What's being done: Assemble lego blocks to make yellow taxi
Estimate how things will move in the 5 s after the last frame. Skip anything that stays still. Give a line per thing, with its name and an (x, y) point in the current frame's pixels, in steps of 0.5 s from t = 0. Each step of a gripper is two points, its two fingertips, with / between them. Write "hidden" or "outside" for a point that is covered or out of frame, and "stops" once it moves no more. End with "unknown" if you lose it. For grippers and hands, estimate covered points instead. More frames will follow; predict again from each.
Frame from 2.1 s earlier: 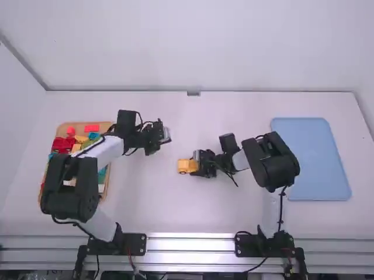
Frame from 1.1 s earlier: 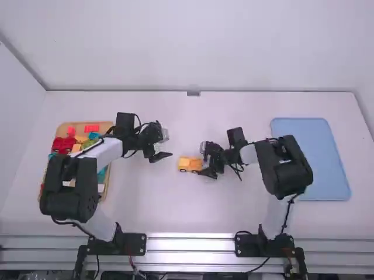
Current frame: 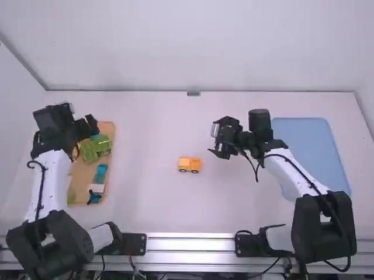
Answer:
robot's left gripper: (69, 130)/(93, 121) (56, 136)/(81, 123) (66, 134)/(91, 128) (74, 143)/(93, 140) (68, 148)/(82, 146) (72, 151)/(83, 149) (72, 151)/(82, 149) (72, 151)/(82, 149) (72, 150)/(81, 148) (76, 152)/(83, 151) (77, 152)/(83, 150)
robot's right gripper: (209, 148)/(213, 123) (208, 145)/(213, 120) (207, 146)/(212, 121) (207, 145)/(212, 120) (206, 145)/(212, 119) (206, 145)/(212, 120) (206, 143)/(212, 118) (205, 143)/(211, 118) (206, 144)/(211, 119) (206, 144)/(211, 119) (203, 134)/(213, 109)

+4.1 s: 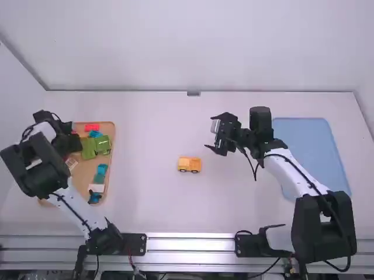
small yellow block: hidden hidden hidden (133, 121) (165, 120) (173, 120) (173, 117) (185, 101) (200, 96) (213, 137) (222, 165)
robot's left gripper: (73, 150)/(81, 149) (76, 152)/(82, 151) (73, 144)/(80, 142) (134, 121)/(139, 124) (172, 117)/(175, 124) (176, 119)/(178, 126) (175, 117)/(177, 123) (173, 111)/(180, 131) (170, 110)/(179, 129) (162, 105)/(176, 122) (157, 102)/(173, 118)
robot's right gripper: (206, 144)/(211, 119) (206, 144)/(211, 119) (202, 129)/(213, 105) (192, 114)/(198, 95) (180, 124)/(175, 104) (173, 123)/(169, 111) (172, 119)/(170, 113) (176, 100)/(176, 93) (196, 93)/(201, 90) (216, 141)/(222, 139) (218, 162)/(224, 163)

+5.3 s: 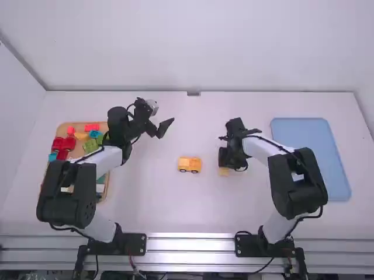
robot's left gripper: (157, 103)/(173, 119) (157, 104)/(173, 120) (157, 105)/(173, 120) (157, 105)/(173, 120) (157, 106)/(173, 121) (157, 106)/(173, 121) (157, 108)/(173, 122) (157, 108)/(173, 122) (157, 110)/(173, 124) (166, 124)/(176, 143) (173, 133)/(177, 156)
robot's right gripper: (221, 165)/(227, 166) (220, 161)/(226, 162) (223, 161)/(227, 166) (223, 163)/(225, 169) (222, 156)/(226, 173) (221, 156)/(227, 174) (217, 123)/(237, 137) (206, 127)/(225, 125) (211, 124)/(221, 106) (212, 140)/(212, 121) (219, 160)/(214, 140)

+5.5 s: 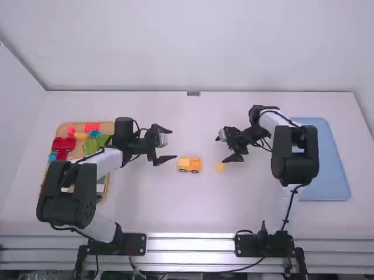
small yellow block: (221, 167) (221, 167) (221, 167) (220, 165) (220, 163) (217, 161) (209, 157) (201, 154) (196, 160) stops
robot's left gripper: (173, 133)/(177, 156) (173, 132)/(177, 155) (173, 132)/(177, 155) (173, 134)/(177, 157) (181, 145)/(182, 167) (189, 152)/(188, 174) (188, 152)/(187, 173) (188, 151)/(187, 173) (189, 155)/(187, 176) (189, 156)/(188, 176) (191, 161)/(190, 174)
robot's right gripper: (223, 162)/(216, 141) (223, 171)/(216, 152) (222, 174)/(217, 162) (223, 171)/(220, 165) (222, 173)/(220, 167) (219, 160)/(217, 155) (214, 144)/(213, 138) (201, 157)/(201, 150) (197, 163)/(197, 157) stops

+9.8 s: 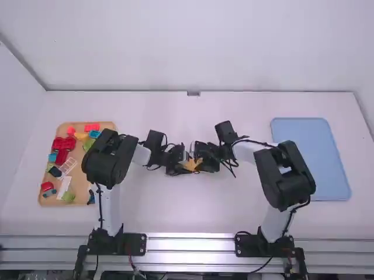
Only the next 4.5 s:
robot's right gripper: (195, 168)/(196, 157) (199, 153)/(199, 153) (203, 159)/(203, 159) (198, 163)/(198, 163) (199, 159)/(199, 159) (194, 162)/(194, 162) (195, 164)/(195, 164) (195, 162)/(195, 162) (206, 134)/(206, 134) (206, 136)/(220, 119)

